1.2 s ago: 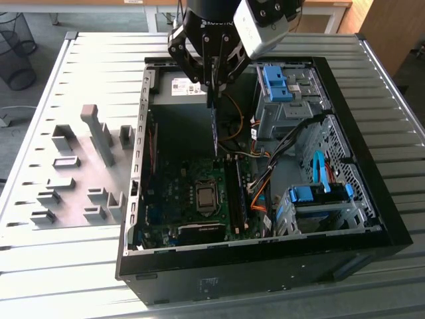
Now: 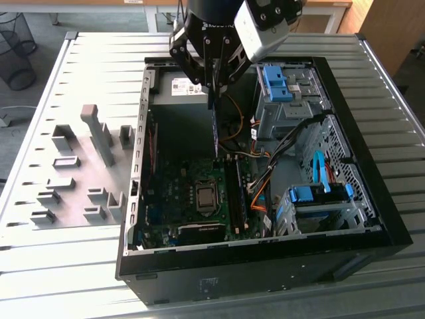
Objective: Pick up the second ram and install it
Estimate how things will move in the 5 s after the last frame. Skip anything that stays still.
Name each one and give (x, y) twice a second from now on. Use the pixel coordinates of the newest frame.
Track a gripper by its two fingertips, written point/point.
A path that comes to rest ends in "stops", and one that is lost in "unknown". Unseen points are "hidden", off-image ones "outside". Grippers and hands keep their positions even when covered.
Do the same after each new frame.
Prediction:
blue RAM stick: (214, 111) (215, 113) (215, 115) (215, 117) (217, 119) (218, 120) (219, 122) (220, 123) stops
black two-finger gripper: (211, 110)/(216, 109) (211, 111)/(217, 111) (211, 113)/(217, 113) (212, 115)/(217, 115) (213, 117)/(219, 117) (214, 119)/(220, 118) (215, 120)/(221, 120) (216, 122)/(222, 121) stops

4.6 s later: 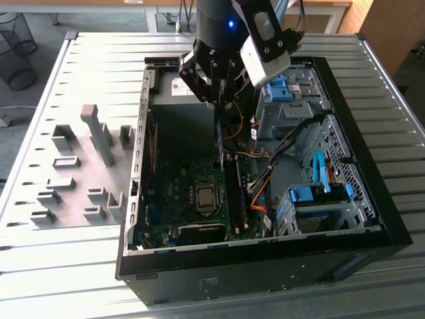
blue RAM stick: (220, 125) (220, 126) (220, 127) (220, 128) (220, 129) (220, 130) (220, 131) (220, 133) (219, 135) stops
black two-finger gripper: (216, 124)/(222, 123) (216, 125)/(222, 124) (216, 126)/(222, 125) (216, 127)/(222, 126) (216, 127)/(222, 127) (216, 128)/(222, 128) (216, 129)/(222, 129) (216, 131)/(222, 131) (216, 133)/(221, 133) stops

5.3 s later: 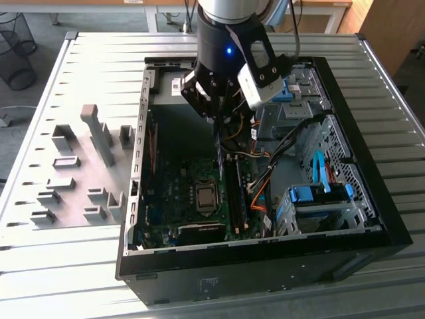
blue RAM stick: (220, 139) (223, 141) (227, 144) (232, 147) (235, 150) (235, 152) (234, 153) stops
black two-finger gripper: (216, 137)/(222, 136) (220, 138)/(225, 138) (224, 141)/(229, 140) (228, 144)/(234, 143) (232, 147)/(237, 146) (232, 149)/(237, 148) (231, 150)/(236, 149) stops

